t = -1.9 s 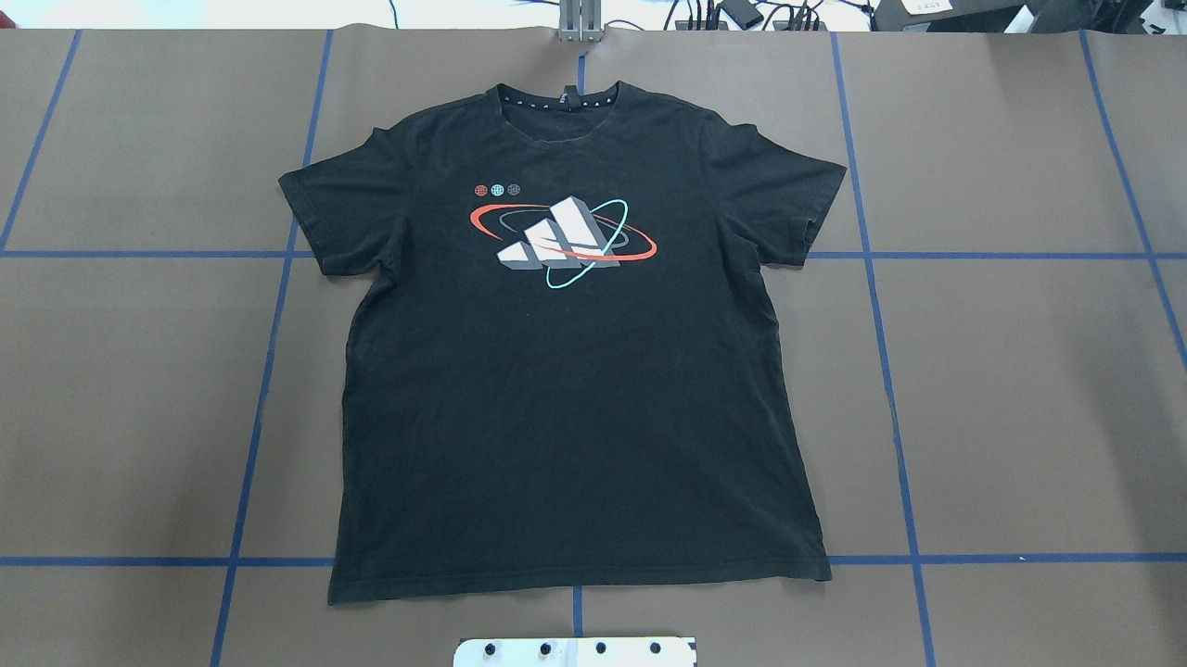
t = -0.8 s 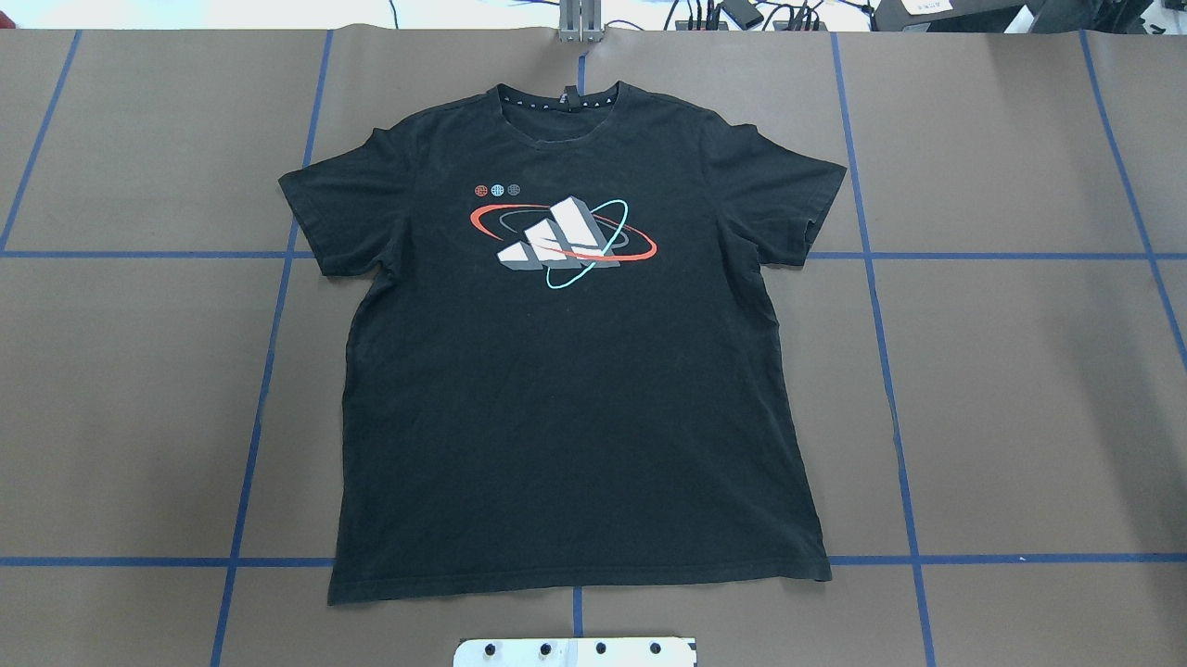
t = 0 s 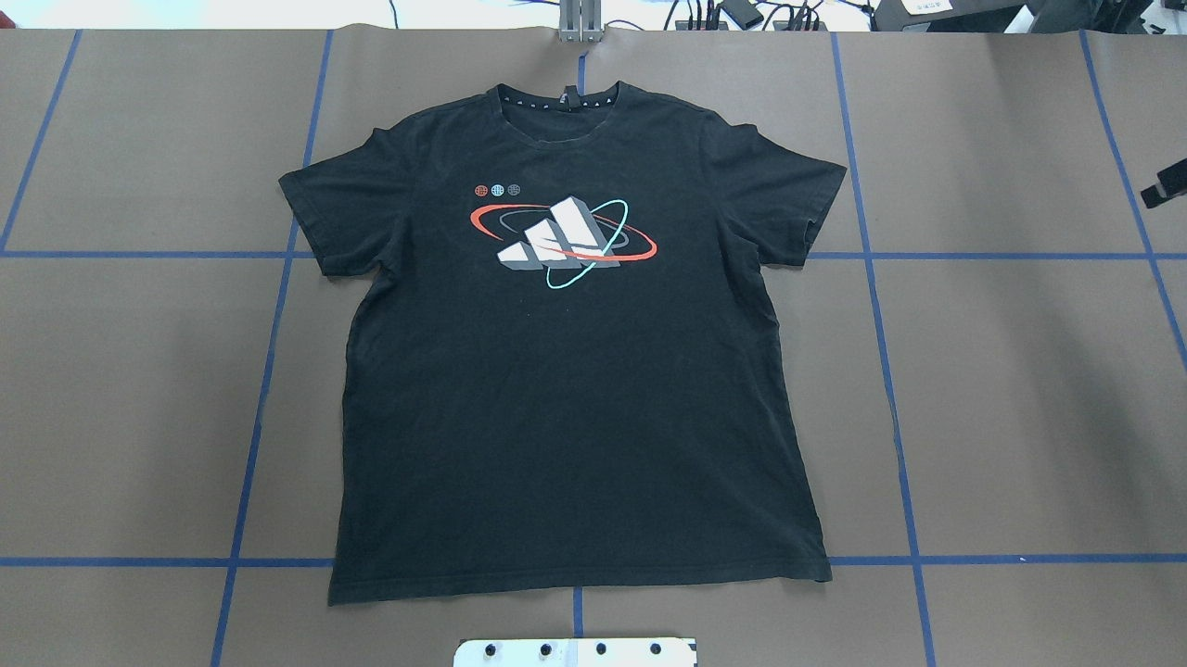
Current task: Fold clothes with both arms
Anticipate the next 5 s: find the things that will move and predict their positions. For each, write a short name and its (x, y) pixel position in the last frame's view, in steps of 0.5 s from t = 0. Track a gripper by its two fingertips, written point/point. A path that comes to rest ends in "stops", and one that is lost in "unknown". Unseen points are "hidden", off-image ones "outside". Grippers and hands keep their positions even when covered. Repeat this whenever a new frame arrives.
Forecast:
robot's left gripper: outside outside (8, 115)/(64, 138) (21, 123)/(75, 146) (25, 126)/(79, 149) (27, 130)/(81, 153) stops
robot's right gripper: (1145, 202)/outside (1041, 185)/(1105, 173) (942, 169)/(1003, 166) (843, 175)/(899, 177) (809, 174)/(862, 174) (816, 180)/(862, 177) (826, 184)/(854, 180) (830, 181)/(849, 179) (837, 178)/(844, 177) (833, 163)/(833, 163) (779, 148)/(780, 148)

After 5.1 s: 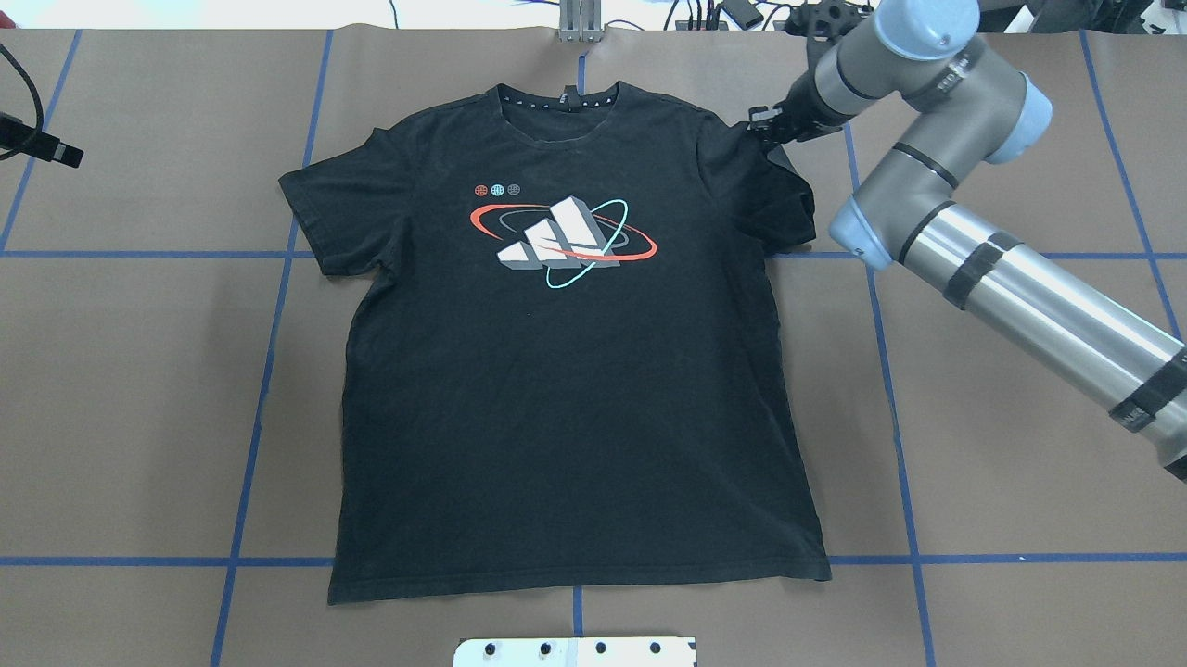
robot's left gripper: (25, 136)/(78, 159) (25, 136)/(79, 159) (25, 136)/(78, 159) (25, 136)/(79, 159) (25, 137)/(79, 159) (35, 131)/(89, 154) (131, 142)/(186, 153) (210, 148)/(269, 147) (256, 165)/(311, 164) (268, 174)/(316, 174) (273, 178)/(311, 178)
robot's right gripper: (759, 146)/(760, 146) (697, 144)/(698, 144) (648, 142)/(649, 142) (634, 150)/(635, 150) (622, 158)/(628, 158) (599, 141)/(651, 146) (641, 123)/(709, 120) (771, 136)/(840, 126) (855, 152)/(924, 139) stops

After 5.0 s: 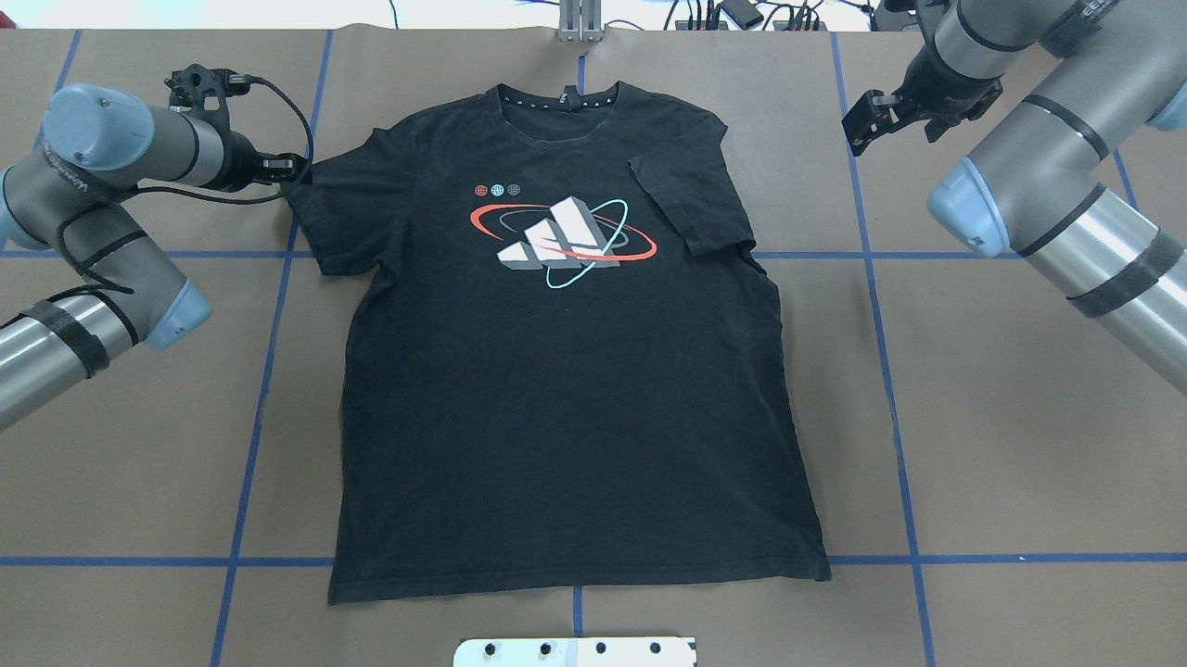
robot's left gripper: (273, 178)/(312, 178) (273, 181)/(307, 181) (276, 177)/(301, 177) (289, 176)/(292, 176) (312, 163)/(312, 163) (386, 143)/(387, 143) (472, 161)/(473, 161) (493, 167)/(494, 167) (478, 173)/(511, 157) (435, 216)/(490, 198) (370, 309)/(424, 295)
robot's right gripper: (855, 151)/(924, 138) (853, 152)/(922, 139) (852, 153)/(921, 140) (852, 154)/(921, 141) (853, 155)/(921, 142) (852, 155)/(921, 143) (852, 157)/(921, 144) (852, 157)/(921, 144) (849, 159)/(918, 147) (831, 201)/(902, 198) (795, 316)/(871, 321)

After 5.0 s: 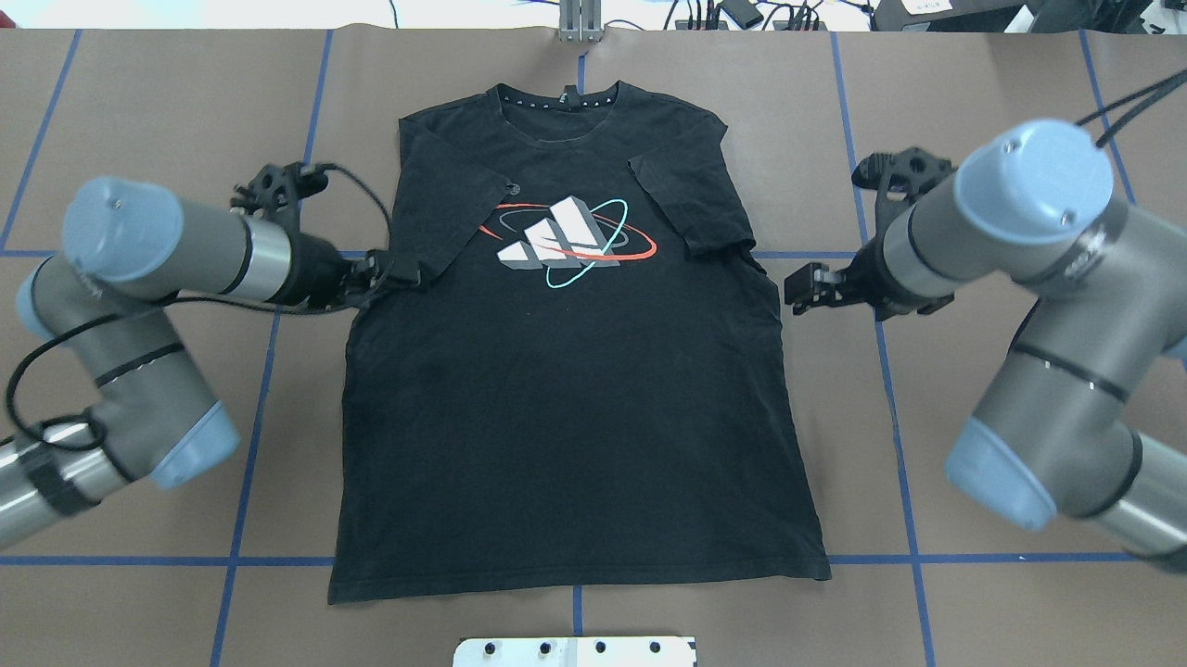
robot's left gripper: (372, 303)/(427, 290) (335, 452)/(397, 442) (326, 558)/(393, 548) (311, 574)/(380, 564) (312, 584)/(378, 576) (330, 584)/(368, 579) (332, 584)/(366, 580) (350, 582)/(352, 582) stops
robot's right gripper: (797, 311)/(872, 316) (788, 439)/(867, 444) (790, 512)/(872, 517) (789, 517)/(871, 522) (789, 518)/(871, 523) (789, 518)/(871, 523) (789, 518)/(871, 523) (791, 519)/(873, 524) (794, 534)/(876, 537) (777, 541)/(855, 543) (790, 549)/(863, 550)

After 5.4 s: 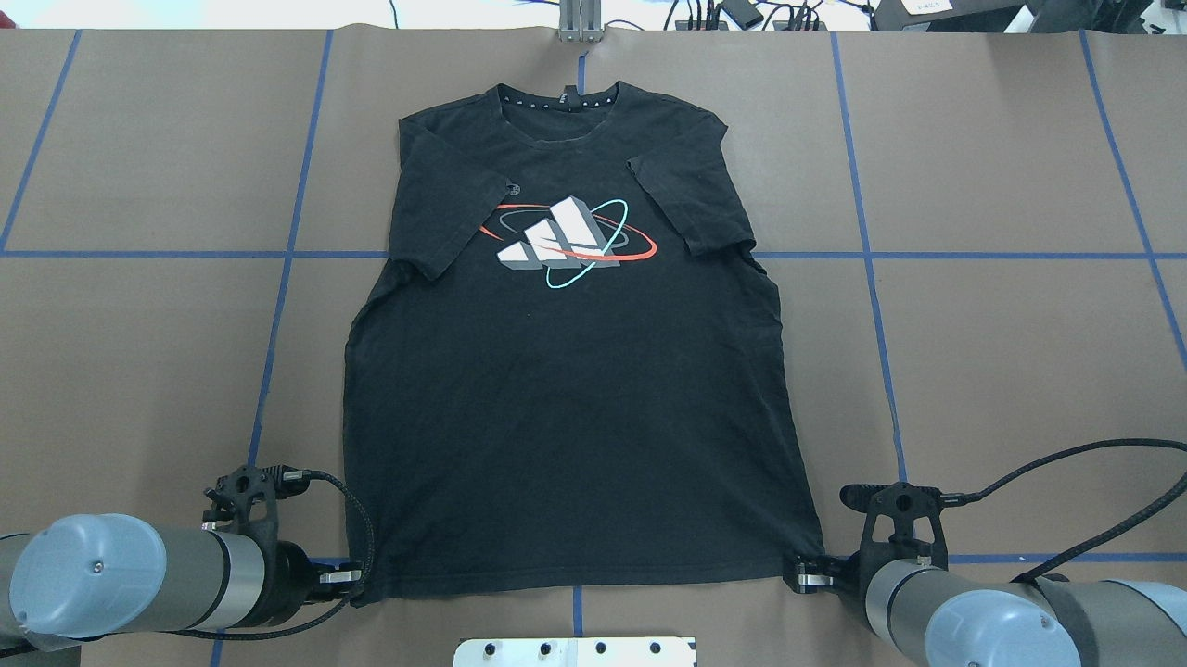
black printed T-shirt: (571, 356) (571, 356) (571, 356) (571, 356) (571, 356) (570, 364) (562, 412) (558, 448) (558, 441) (556, 406) (555, 372)
robot's left gripper: (359, 586)/(361, 586) (360, 586)/(361, 585) (360, 586)/(362, 586) (360, 586)/(362, 586) (360, 586)/(362, 586) (363, 601)/(365, 601) outside outside (300, 592)/(301, 591) (315, 437)/(317, 436) (309, 346)/(310, 345)
robot's right gripper: (795, 558)/(859, 560) (798, 572)/(841, 574) (804, 574)/(842, 576) (810, 574)/(831, 575) (819, 572)/(824, 572) (820, 572)/(821, 572) (842, 633)/(843, 633) outside (861, 578)/(862, 578) (824, 451)/(825, 451) (823, 368)/(823, 368)

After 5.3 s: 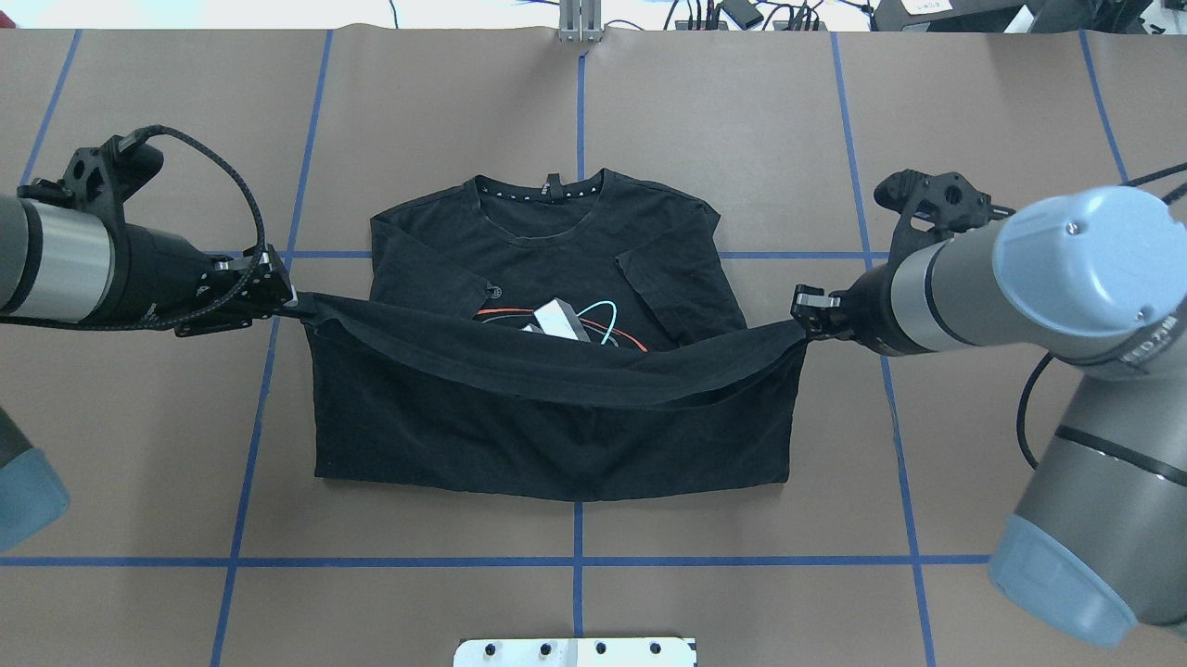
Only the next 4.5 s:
black printed T-shirt: (555, 354) (553, 343) (552, 332) (551, 321) stops
robot's left gripper: (312, 305)/(314, 304) (316, 250)/(317, 249) (329, 219)/(330, 218) (341, 210)/(343, 209) (349, 228)/(350, 228) (347, 239)/(348, 239) (345, 240)/(349, 239) (310, 216)/(358, 210) (267, 245)/(328, 240) (270, 364)/(327, 363)
robot's right gripper: (812, 328)/(813, 328) (796, 255)/(797, 256) (777, 216)/(777, 216) (760, 205)/(761, 206) (761, 203)/(762, 203) (765, 208)/(766, 209) (765, 209)/(766, 209) (733, 179)/(776, 188) (742, 179)/(810, 189) (780, 199)/(849, 204)

